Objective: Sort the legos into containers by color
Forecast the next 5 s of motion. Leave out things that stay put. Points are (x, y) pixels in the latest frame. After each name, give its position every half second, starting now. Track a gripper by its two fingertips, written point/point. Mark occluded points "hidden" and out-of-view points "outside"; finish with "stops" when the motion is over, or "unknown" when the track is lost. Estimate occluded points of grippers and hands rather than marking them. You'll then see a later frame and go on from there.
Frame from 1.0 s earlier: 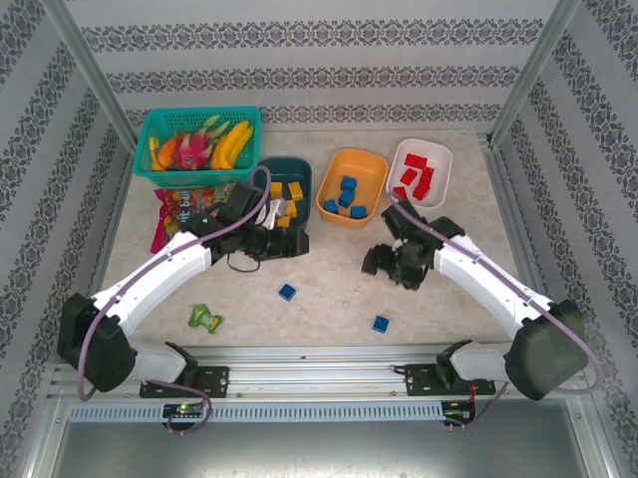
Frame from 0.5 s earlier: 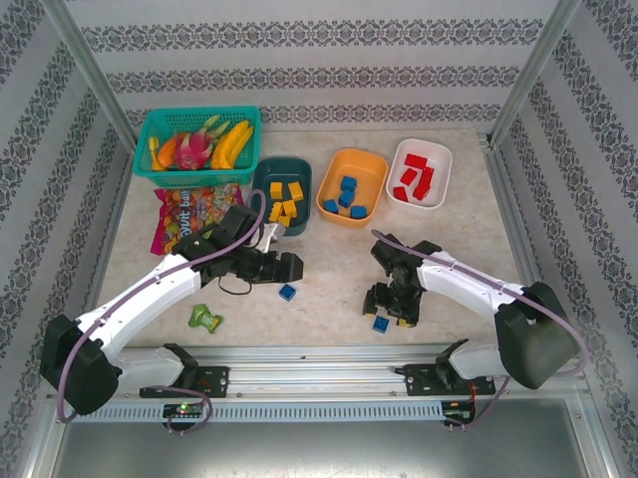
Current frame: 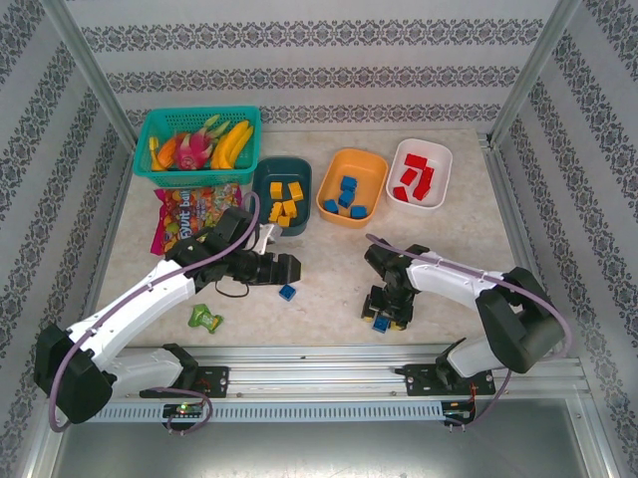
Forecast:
blue lego brick: (381, 324) (374, 272) (367, 221) (359, 182) (364, 197) stops
robot's left gripper: (279, 277)/(301, 276) (278, 277)/(300, 276) (294, 216)/(317, 209) (305, 189)/(326, 180) (305, 190)/(326, 181) (279, 201)/(302, 192) (216, 260)/(242, 252) (201, 278)/(227, 268) (203, 280)/(229, 270) (244, 252)/(268, 242) (277, 212)/(299, 203)
robot's right gripper: (370, 320)/(389, 327) (372, 315)/(383, 319) (358, 201)/(369, 204) (357, 180)/(366, 182) (354, 188)/(372, 192) (334, 187)/(358, 188) (281, 294)/(301, 275) (283, 298)/(296, 285) (289, 292)/(297, 285) (350, 192)/(361, 193) (364, 162)/(373, 166)

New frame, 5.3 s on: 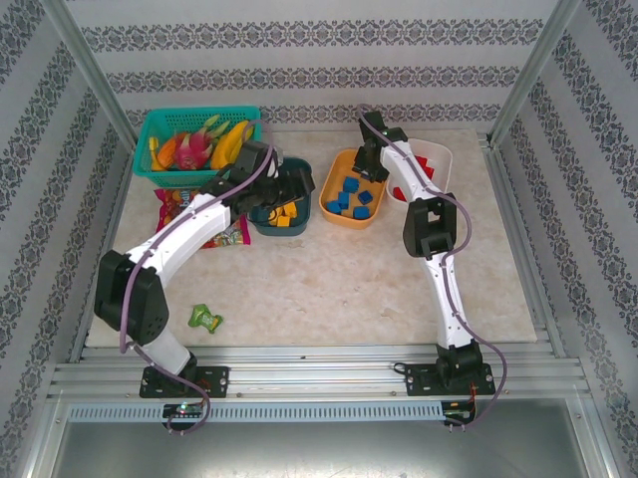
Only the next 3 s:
robot's left gripper: (289, 196)/(311, 186) (281, 188)/(308, 176) (208, 217)/(243, 202) (186, 245)/(222, 244) (189, 226)/(222, 225) stops
robot's right gripper: (362, 171)/(374, 176) (358, 162)/(376, 170) (405, 175)/(442, 187) (417, 229)/(454, 233) (421, 214)/(455, 217) stops

